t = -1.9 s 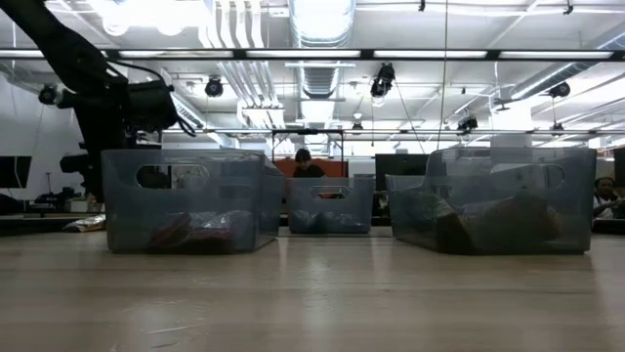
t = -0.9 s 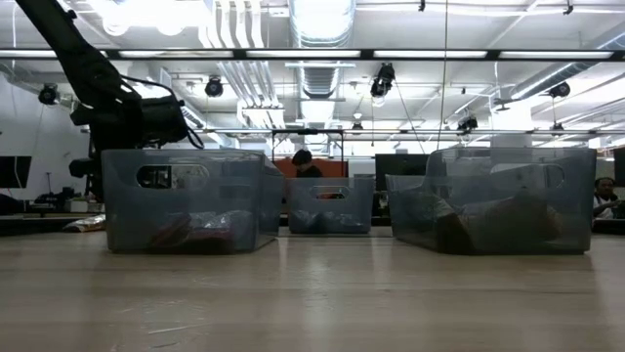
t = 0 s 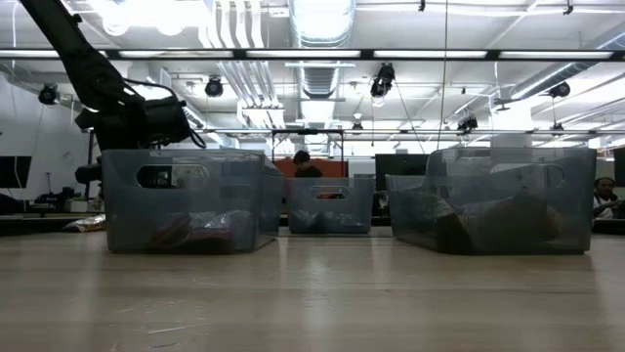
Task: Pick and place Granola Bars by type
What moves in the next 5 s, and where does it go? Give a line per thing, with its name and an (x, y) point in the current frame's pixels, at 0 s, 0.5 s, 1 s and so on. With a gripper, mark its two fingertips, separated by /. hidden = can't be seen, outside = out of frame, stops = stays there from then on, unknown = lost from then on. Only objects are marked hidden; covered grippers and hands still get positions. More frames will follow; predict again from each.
blue granola bar with red ends: hidden hidden hidden hidden hidden hidden (189, 169) (215, 113) (217, 65) (224, 72) (227, 86)
robot's left gripper: (131, 226)/(142, 231) (133, 229)/(140, 232) (133, 229)/(140, 232) (134, 229)/(140, 231) (147, 211)/(153, 214) (155, 200)/(160, 202) (174, 162)/(179, 163) (197, 108)/(203, 105) (196, 57)/(203, 51) (204, 49)/(215, 42) (209, 74)/(221, 68)

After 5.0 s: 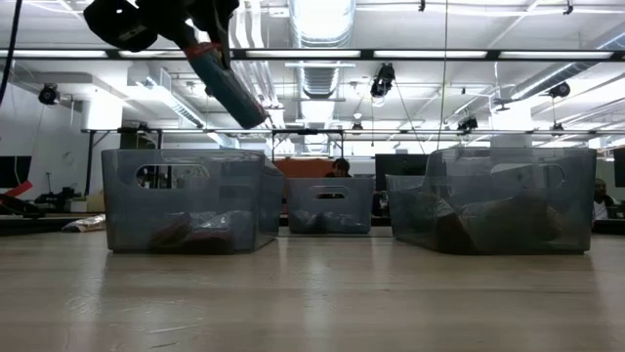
blue granola bar with red ends: (227, 86) (210, 119) (198, 159) (193, 179) (193, 180) (189, 189) (171, 220) (168, 226) stops
robot's left gripper: (209, 74)/(221, 68) (194, 105)/(207, 100) (183, 143)/(197, 138) (177, 164)/(191, 159) (177, 164)/(191, 159) (171, 169)/(185, 164) (165, 170)/(190, 162) (157, 172)/(191, 161) (157, 172)/(191, 161) (174, 166)/(175, 166) (222, 100)/(222, 100)

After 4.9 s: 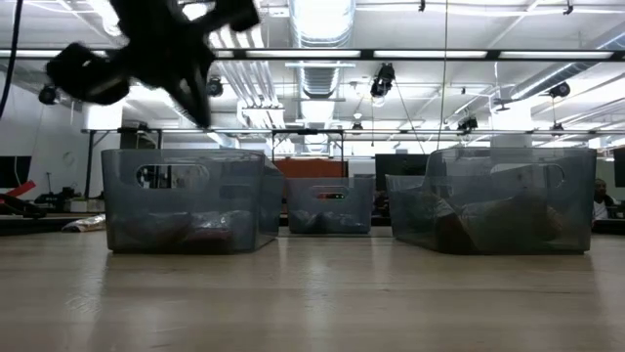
robot's left gripper: (203, 127)/(203, 127) (264, 29)/(264, 29) (253, 38)/(253, 38) (207, 31)/(207, 31) (190, 38)/(190, 38) (186, 46)/(186, 46) stops
robot's right gripper: outside outside outside outside outside outside outside outside (446, 40)/(446, 40) (449, 71)/(449, 71) (464, 103)/(464, 103)

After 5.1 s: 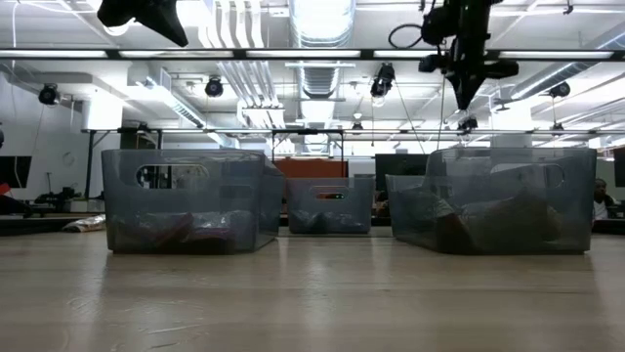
robot's right gripper: (464, 110)/(464, 110) (479, 133)/(480, 133) (489, 129)/(491, 129) (524, 129)/(527, 129) (577, 134)/(581, 134) (558, 141)/(562, 141) (547, 166)/(550, 166) (529, 172)/(532, 172) (513, 186)/(523, 186) (503, 183)/(539, 185) (512, 191)/(549, 191)

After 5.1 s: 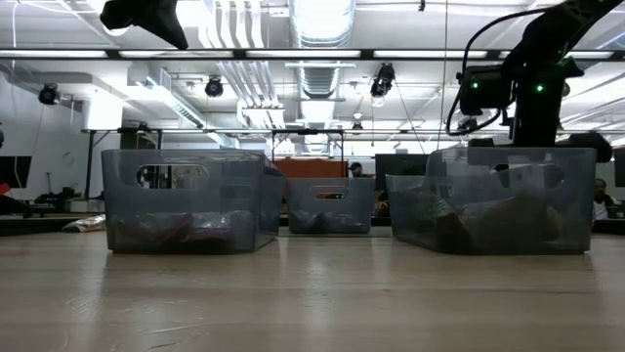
robot's right gripper: (509, 193)/(545, 193) (507, 214)/(542, 213) (500, 229)/(533, 227) (502, 229)/(533, 227) (502, 230)/(528, 229) (507, 232)/(521, 232) (510, 233)/(520, 232) (509, 230)/(517, 230) (503, 220)/(511, 220) (486, 186)/(494, 187) (469, 156)/(476, 158)

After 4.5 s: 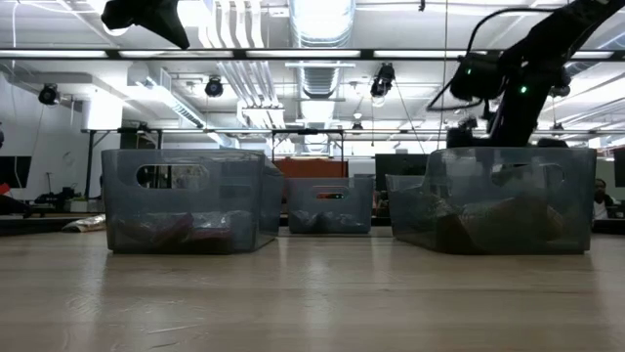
yellow-brown granola bar: hidden hidden hidden (436, 120) (433, 90) (429, 60) (433, 66) (438, 88) (443, 110) (449, 132) (452, 145)
robot's right gripper: (486, 186)/(494, 187) (469, 156)/(476, 158) (457, 145)/(463, 149) (441, 112)/(447, 117) (430, 63)/(435, 70) (441, 32)/(445, 41) (447, 34)/(452, 44) (456, 53)/(462, 64) (458, 91)/(466, 101) (460, 110)/(469, 118) (461, 111)/(470, 119)

